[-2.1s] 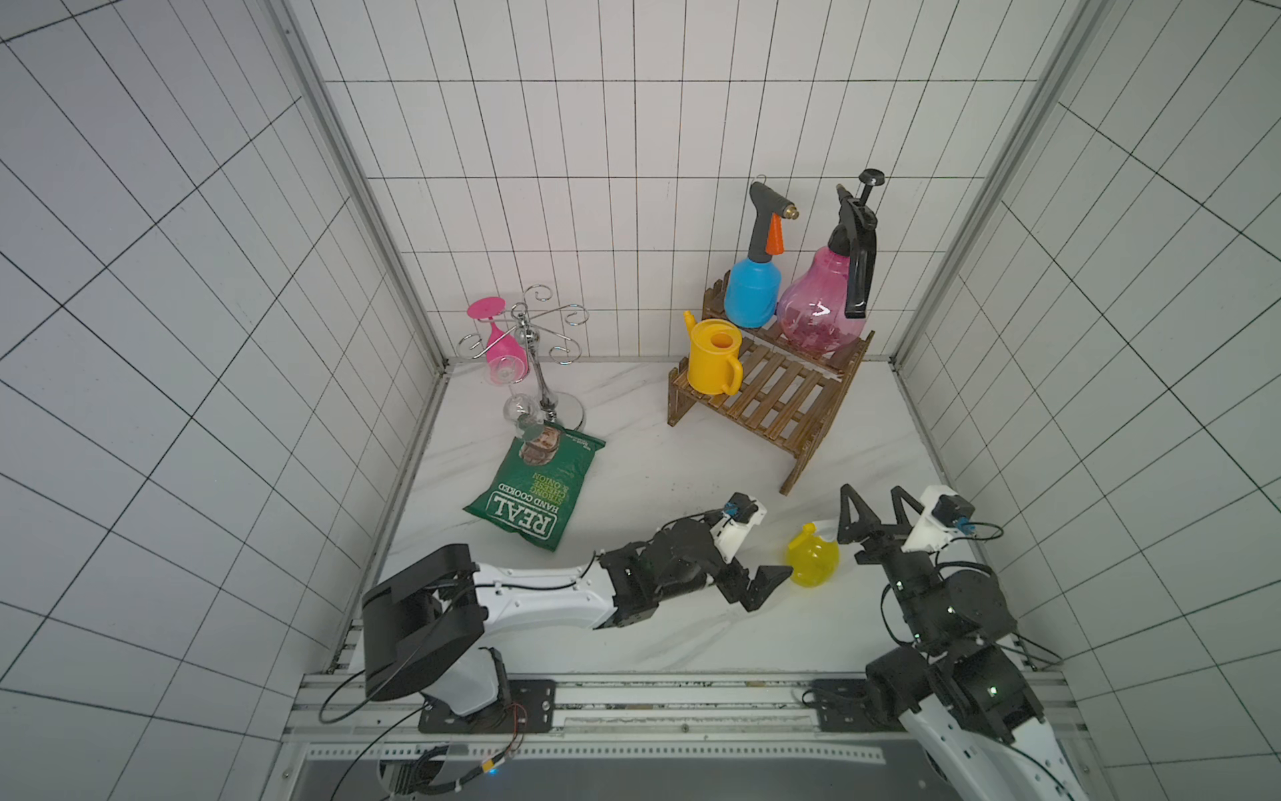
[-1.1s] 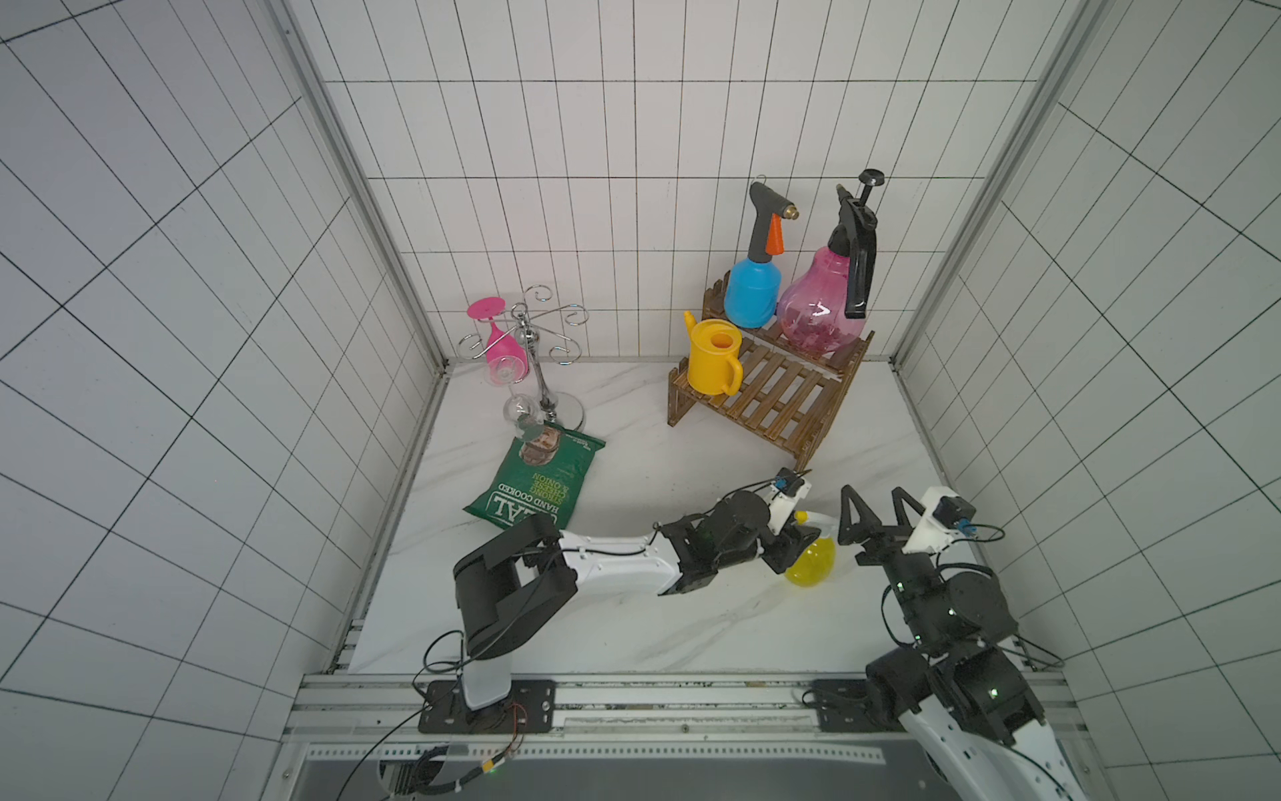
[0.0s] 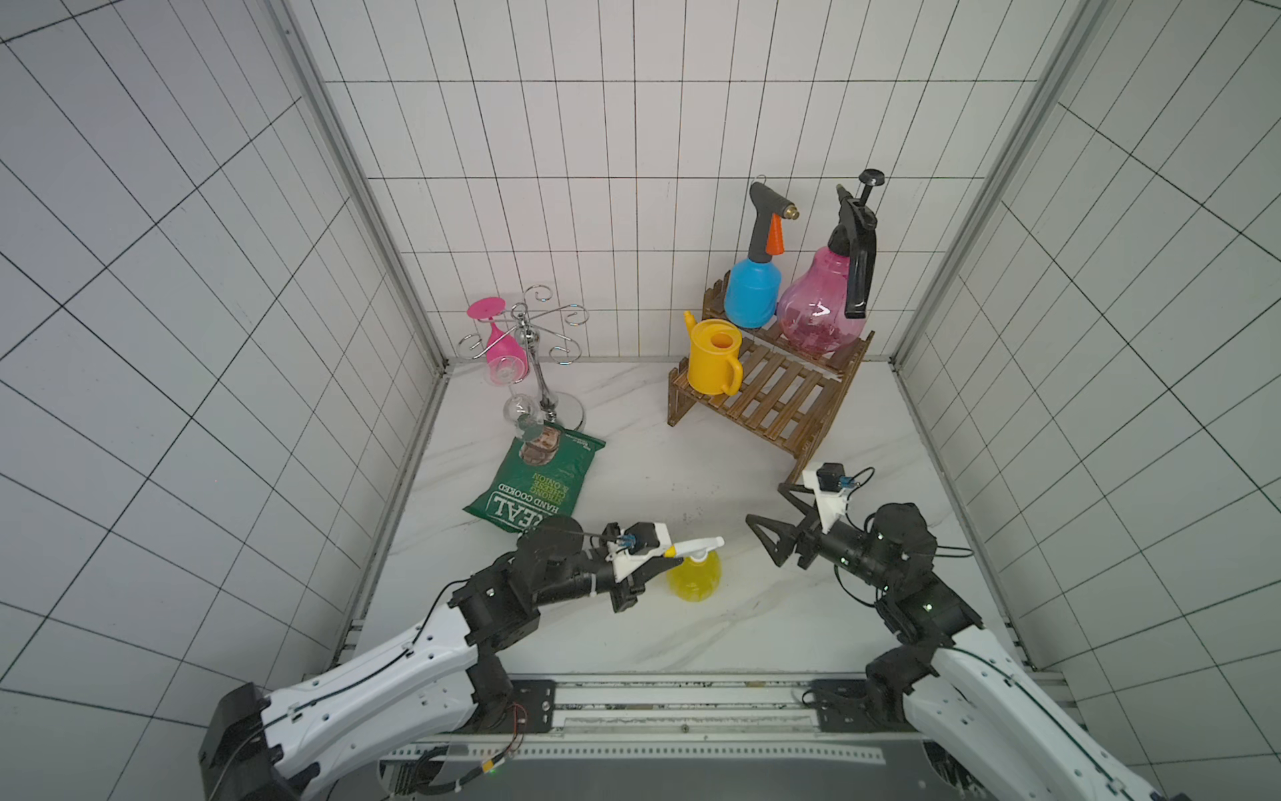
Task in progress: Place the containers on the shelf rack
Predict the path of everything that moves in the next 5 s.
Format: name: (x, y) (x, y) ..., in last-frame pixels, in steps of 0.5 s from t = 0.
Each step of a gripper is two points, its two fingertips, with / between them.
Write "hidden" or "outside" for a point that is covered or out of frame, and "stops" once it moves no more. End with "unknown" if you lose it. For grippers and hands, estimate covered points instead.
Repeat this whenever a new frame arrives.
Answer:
yellow spray bottle: (693, 569) (683, 593) (687, 604) (689, 607) (691, 609) (692, 613) (705, 582) (733, 533) (756, 508) (777, 456) (786, 410)
robot's left gripper: (679, 552)/(681, 560) (675, 575)/(677, 583) (679, 584)/(681, 592) (682, 585)/(684, 593) (684, 585)/(685, 593) (684, 581)/(686, 594) (655, 531)/(677, 599) (620, 505)/(658, 542) (613, 508)/(650, 525) stops
robot's right gripper: (747, 517)/(777, 487) (719, 578)/(717, 523) (705, 601)/(698, 553) (701, 605)/(695, 565) (699, 602)/(694, 570) (697, 590)/(696, 581) (721, 574)/(722, 564) (764, 524)/(768, 516) (786, 501)/(791, 496) (802, 436)/(809, 433) (803, 381)/(811, 379)

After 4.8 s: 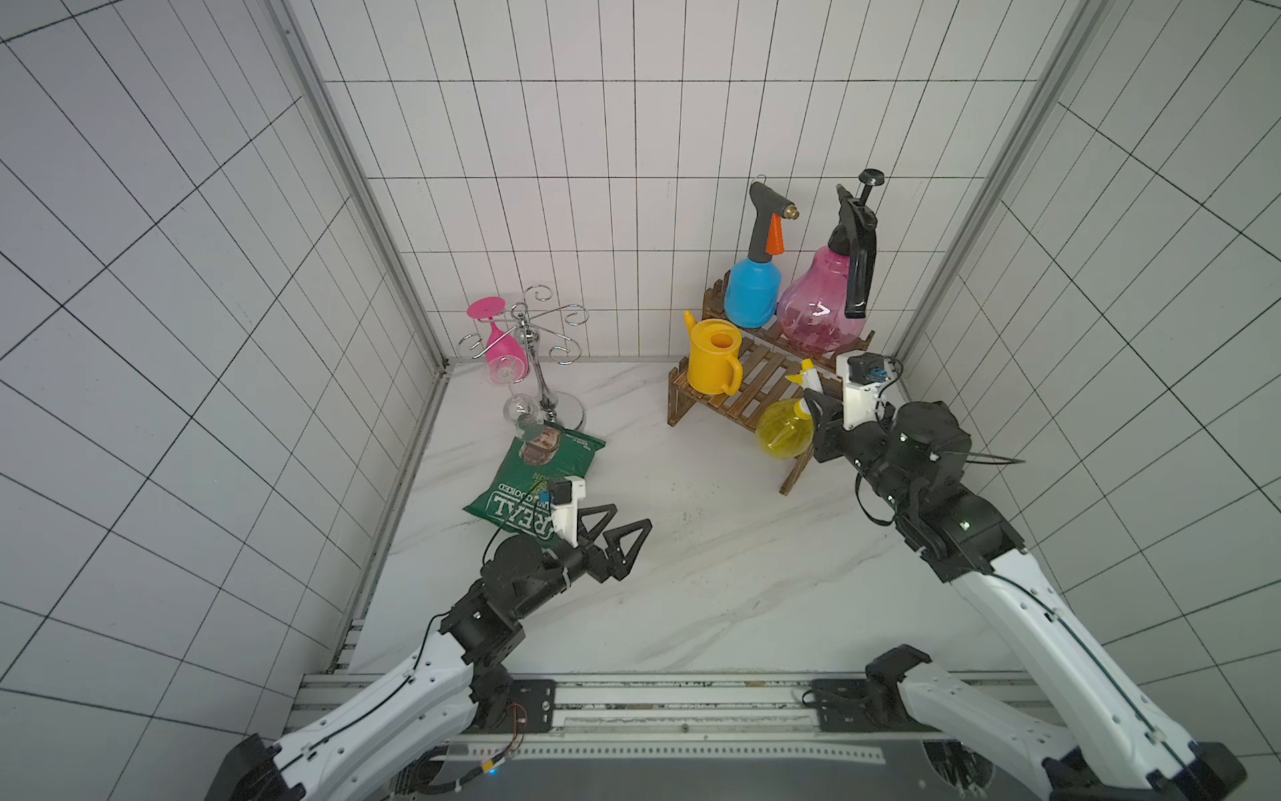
robot's right gripper: (809, 391)/(817, 389) (798, 367)/(806, 366) (798, 361)/(806, 359) (798, 363)/(805, 361) (797, 361)/(810, 358) (793, 363)/(817, 357) (795, 372)/(838, 362) (816, 443)/(865, 432) (881, 471)/(932, 497) (885, 477)/(931, 505) (852, 462)/(900, 477)

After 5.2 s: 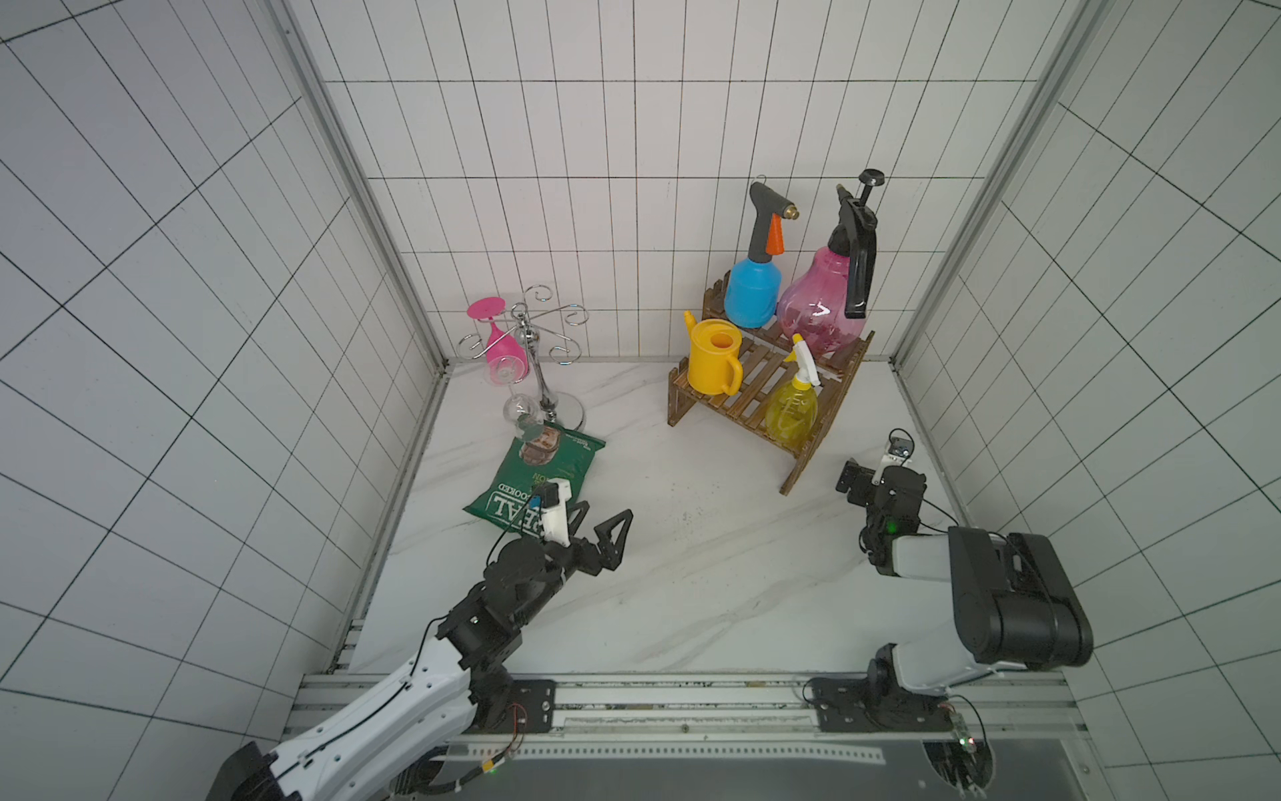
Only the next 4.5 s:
robot's left gripper: (587, 504)/(629, 513) (537, 470)/(593, 473) (478, 472)/(529, 464) (473, 458)/(521, 447) stops

